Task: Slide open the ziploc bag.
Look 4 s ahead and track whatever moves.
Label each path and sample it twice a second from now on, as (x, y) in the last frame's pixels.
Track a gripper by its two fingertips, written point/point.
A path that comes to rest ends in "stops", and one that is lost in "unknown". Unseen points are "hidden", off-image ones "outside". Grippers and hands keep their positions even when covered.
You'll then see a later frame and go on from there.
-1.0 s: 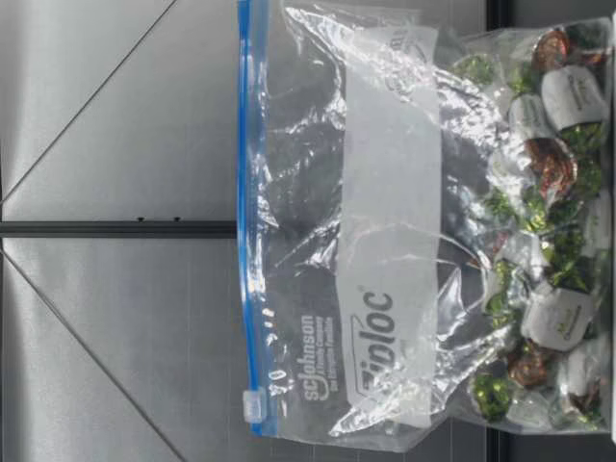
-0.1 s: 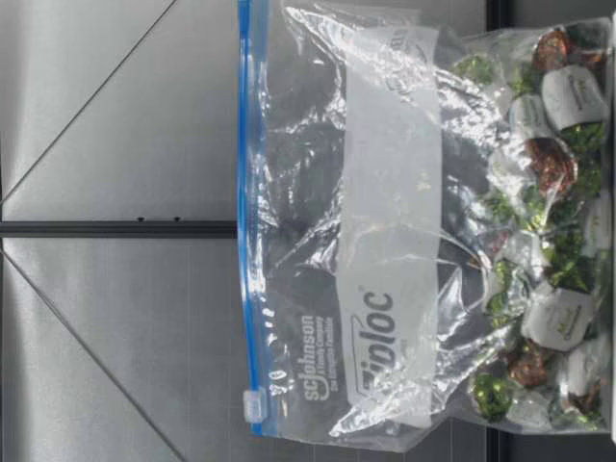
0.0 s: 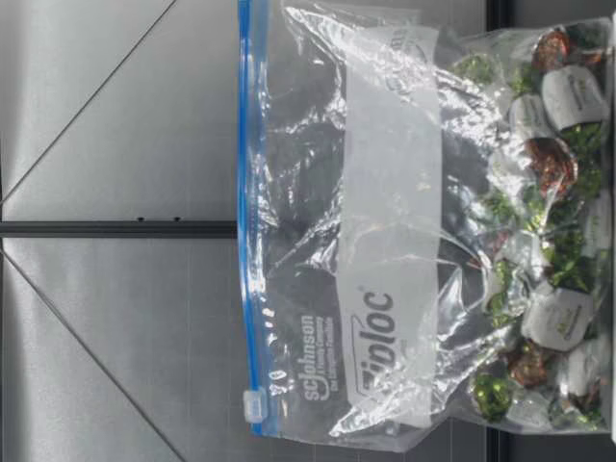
robot's left gripper: outside outside (305, 460)/outside (286, 460)/(286, 460) (284, 460)/(284, 460) outside stops
robot's right gripper: outside outside/(59, 263) (123, 411)/(172, 378) (229, 435)/(264, 398) (251, 420)/(268, 400) (264, 329)/(266, 328) (272, 128)/(274, 130) (258, 13)/(260, 17) outside/(269, 3)

